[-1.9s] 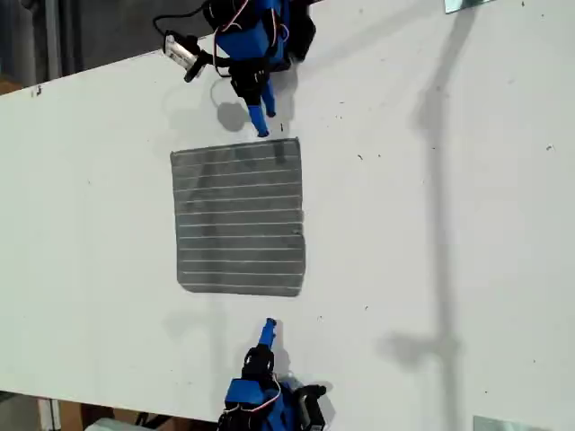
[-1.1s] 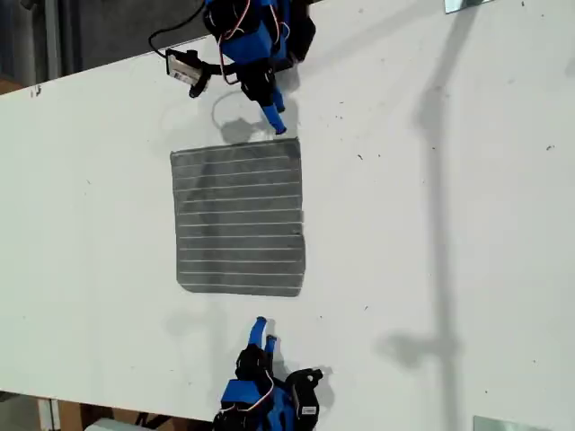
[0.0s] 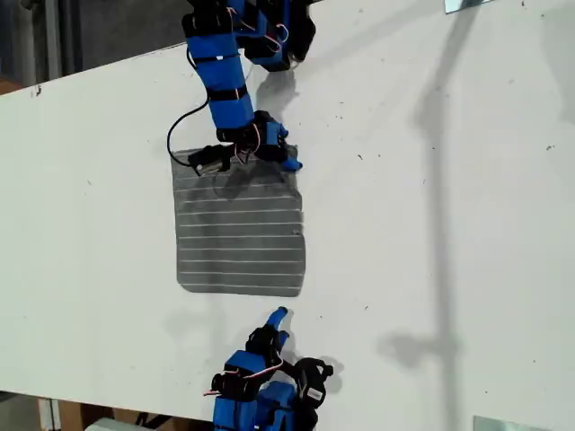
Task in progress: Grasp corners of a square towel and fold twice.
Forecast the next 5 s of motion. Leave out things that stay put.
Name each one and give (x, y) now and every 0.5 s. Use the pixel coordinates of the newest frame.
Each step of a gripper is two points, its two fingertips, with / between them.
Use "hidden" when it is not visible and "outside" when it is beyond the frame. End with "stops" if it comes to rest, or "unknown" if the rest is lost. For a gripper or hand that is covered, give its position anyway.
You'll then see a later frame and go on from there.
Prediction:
gray striped towel: (239, 220) (237, 219) (236, 219) (239, 218) (238, 217) (253, 217) (294, 219) (300, 219) (281, 220) (249, 223) (239, 226)
robot's left gripper: (283, 325)/(284, 310) (286, 323)/(287, 308) (289, 297)/(292, 279) (295, 294)/(298, 275) (283, 297)/(283, 294) (297, 296)/(297, 296) (352, 304)/(352, 303) (340, 307)/(340, 306) (255, 285)/(255, 284) (212, 297)/(212, 296) (197, 299)/(197, 298)
robot's right gripper: (284, 139)/(275, 115) (281, 144)/(280, 143) (283, 144)/(283, 144) (292, 144)/(292, 144) (299, 150)/(298, 150) (310, 144)/(310, 144) (360, 134)/(359, 133) (346, 136)/(346, 136) (271, 157)/(271, 156) (224, 153)/(224, 153) (209, 150)/(209, 150)

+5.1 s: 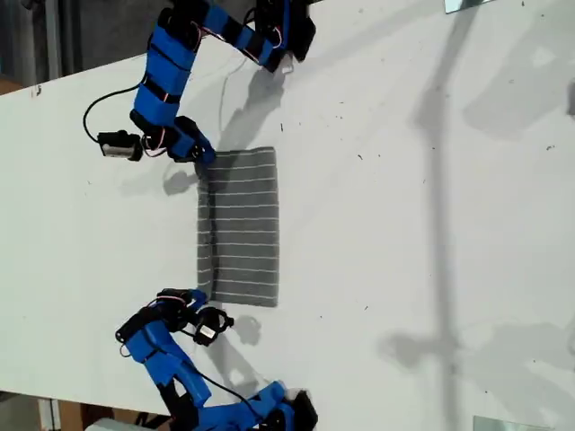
robot's left gripper: (201, 298)/(201, 298) (210, 300)/(210, 300) (212, 299)/(212, 298) (211, 298)/(212, 298) (212, 298)/(212, 297) stops
robot's right gripper: (213, 152)/(213, 152) (219, 159)/(219, 159) (224, 167)/(219, 145) (205, 160)/(201, 137) (207, 152)/(203, 129) (207, 154)/(204, 133) (205, 161)/(201, 145) (205, 163)/(202, 148) (208, 168)/(208, 167) (209, 164)/(208, 160) (208, 164)/(203, 145)

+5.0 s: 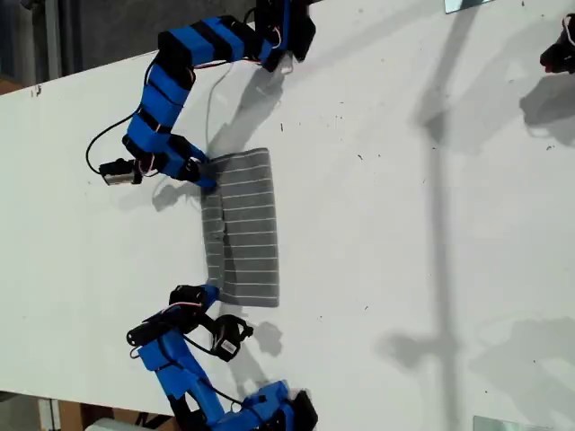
gray striped towel: (241, 229) (241, 229) (241, 229) (241, 229) (243, 229) (246, 229) (249, 229) stops
robot's left gripper: (213, 294)/(213, 293) (214, 293)/(215, 293) (216, 293)/(216, 292) (216, 293)/(216, 292) (215, 292)/(215, 292) (219, 294)/(219, 294) (228, 302)/(228, 301) (250, 298)/(250, 298) (254, 293)/(254, 293) (245, 313)/(250, 296) (236, 322)/(240, 304)
robot's right gripper: (208, 164)/(203, 145) (206, 161)/(201, 143) (201, 162)/(198, 149) (201, 163)/(201, 159) (207, 165)/(207, 165) (204, 169)/(204, 168) (226, 163)/(226, 163) (243, 162)/(243, 162) (252, 163)/(251, 162) (252, 158)/(246, 142) (236, 147)/(231, 124)

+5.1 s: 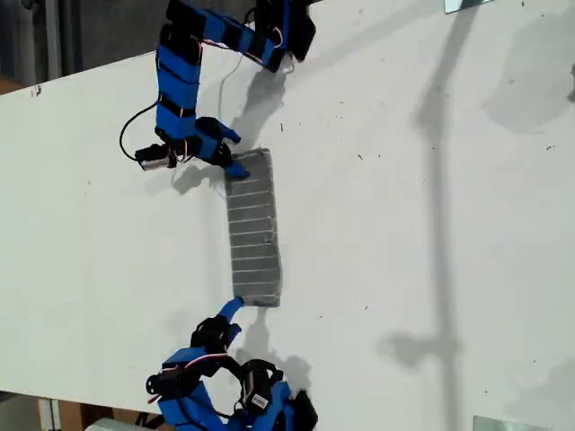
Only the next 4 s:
gray striped towel: (253, 228) (253, 213) (256, 181) (249, 203) (249, 223) (252, 225) stops
robot's left gripper: (236, 324)/(240, 306) (247, 350)/(247, 334) (268, 354)/(264, 338) (273, 345)/(265, 330) (275, 342)/(268, 328) (276, 342)/(269, 328) (277, 341)/(269, 327) (278, 333)/(275, 319) (277, 331)/(274, 319)
robot's right gripper: (238, 144)/(231, 118) (247, 134)/(246, 132) (248, 118)/(248, 117) (225, 178)/(225, 177) (234, 231)/(234, 231) (236, 245)/(228, 228) (205, 209)/(199, 187) (266, 126)/(270, 97) (264, 115)/(268, 101)

